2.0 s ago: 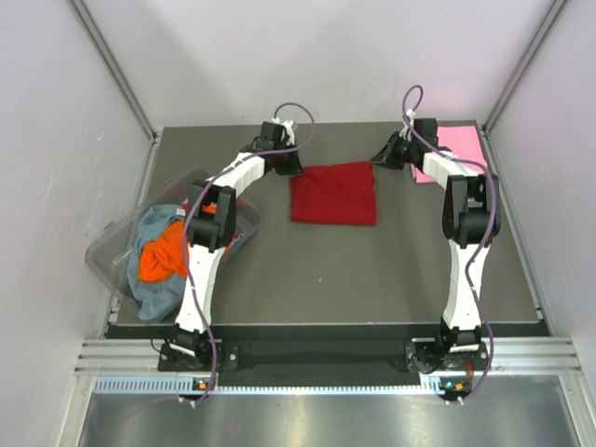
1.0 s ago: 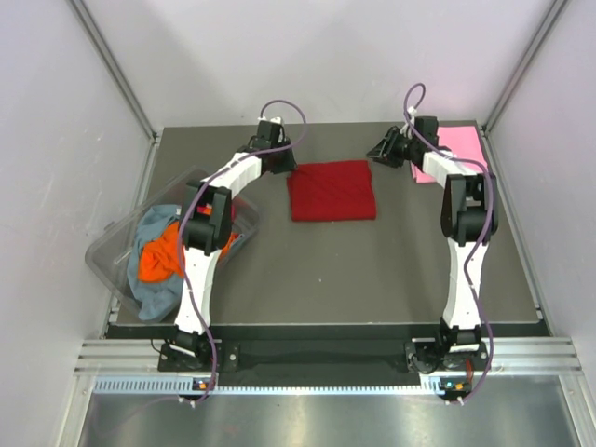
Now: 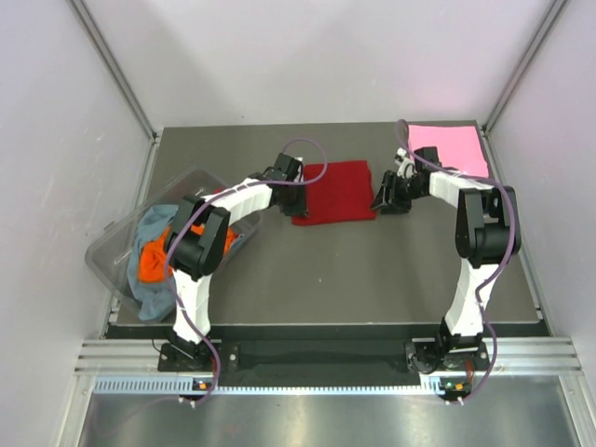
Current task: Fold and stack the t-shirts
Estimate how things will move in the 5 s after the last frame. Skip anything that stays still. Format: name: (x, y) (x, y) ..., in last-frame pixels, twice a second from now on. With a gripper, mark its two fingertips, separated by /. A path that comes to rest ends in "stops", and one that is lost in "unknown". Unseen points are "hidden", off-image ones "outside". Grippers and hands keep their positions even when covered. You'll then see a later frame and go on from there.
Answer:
red t-shirt: (333, 192) (333, 192) (333, 193) (333, 196) (336, 204) stops
robot's left gripper: (304, 216)/(307, 215) (298, 217)/(304, 216) (290, 218)/(299, 217) (295, 220)/(295, 220) (296, 232)/(302, 232) (304, 188)/(309, 188) (296, 191)/(301, 190) (294, 188)/(300, 187) (295, 186)/(300, 185) (293, 184)/(297, 183) (293, 181)/(298, 180)
robot's right gripper: (370, 209)/(380, 212) (368, 212)/(375, 215) (367, 214)/(374, 217) (372, 221)/(372, 221) (378, 232)/(386, 234) (372, 188)/(382, 190) (368, 190)/(376, 192) (371, 188)/(375, 190) (368, 185)/(376, 188) (368, 183)/(380, 187) (370, 185)/(384, 189)

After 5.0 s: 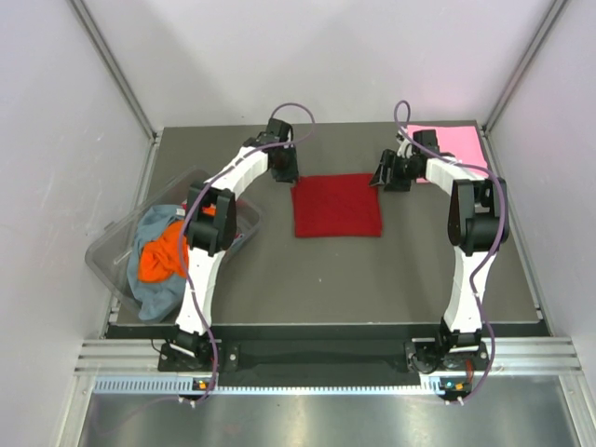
red t-shirt: (337, 206) (337, 206) (337, 206) (337, 206) (353, 198) (378, 173) (400, 157) (424, 149) (436, 145) (435, 150) (435, 150)
robot's left gripper: (292, 181)/(298, 180) (290, 175)/(296, 174) (281, 202)/(287, 201) (275, 209)/(281, 209) (275, 209)/(281, 209) (274, 209)/(280, 209) (273, 209)/(279, 209) (273, 209)/(279, 209) (273, 209)/(279, 209) (274, 210)/(280, 210) (277, 186)/(285, 186)
robot's right gripper: (370, 186)/(383, 189) (368, 189)/(379, 191) (370, 196)/(370, 196) (372, 194)/(372, 194) (386, 179)/(386, 179) (401, 145)/(401, 145) (424, 129)/(424, 129) (448, 120)/(448, 120) (463, 116)/(463, 116) (467, 129)/(488, 127) (437, 121)/(473, 125)

